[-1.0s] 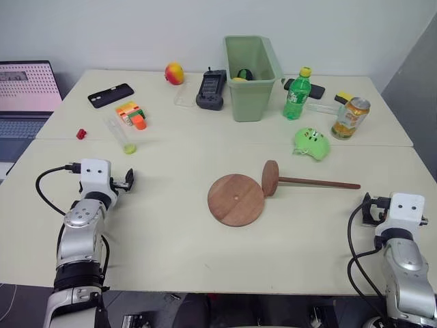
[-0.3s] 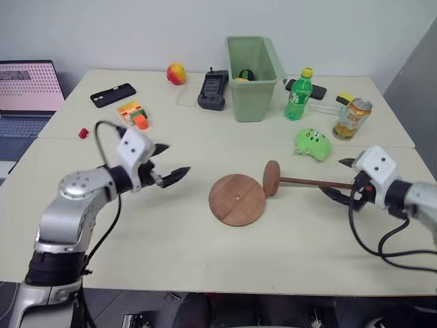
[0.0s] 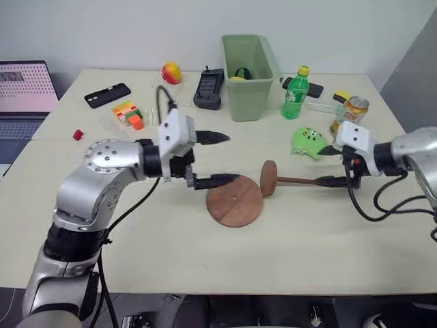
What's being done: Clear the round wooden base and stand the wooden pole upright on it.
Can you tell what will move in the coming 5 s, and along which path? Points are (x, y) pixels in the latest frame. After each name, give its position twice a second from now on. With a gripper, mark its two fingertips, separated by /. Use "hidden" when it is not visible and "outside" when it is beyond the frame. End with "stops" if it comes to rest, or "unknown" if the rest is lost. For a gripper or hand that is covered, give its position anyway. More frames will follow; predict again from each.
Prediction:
wooden pole with round top: (295, 180) (295, 180) (295, 180) (288, 162) (214, 104) (220, 122) (221, 131) (226, 132) (227, 140) (235, 151) (232, 149)
left gripper: (240, 176)/(230, 138) (259, 190)/(256, 148) (257, 193)/(254, 152) (254, 187)/(248, 145) (208, 230)/(188, 197) (206, 243)/(182, 208) (201, 236)/(179, 203) (199, 234)/(175, 203) (197, 236)/(173, 204) stops
right gripper: (312, 181)/(317, 153) (306, 199)/(304, 173) (307, 189)/(307, 177) (300, 172)/(301, 164) (212, 146)/(216, 139) (216, 156)/(221, 151) (219, 162)/(224, 156) (223, 161)/(227, 156) (224, 167)/(228, 163) (229, 175)/(233, 170) (227, 174)/(231, 169)

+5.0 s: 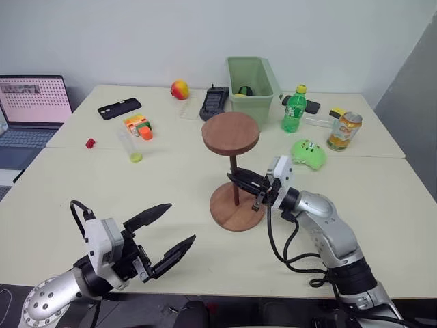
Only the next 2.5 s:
wooden pole with round top: (232, 149) (240, 152) (235, 152) (234, 153) (241, 156) (245, 153)
left gripper: (196, 234)/(172, 204) (197, 235)/(173, 204) (195, 235)/(171, 204) (195, 234)/(171, 204) (197, 227)/(172, 197) (196, 213)/(174, 185)
right gripper: (227, 174)/(231, 169) (230, 178)/(234, 172) (227, 178)/(231, 172) (227, 179)/(230, 173) (233, 207)/(238, 197) (246, 215)/(256, 192)

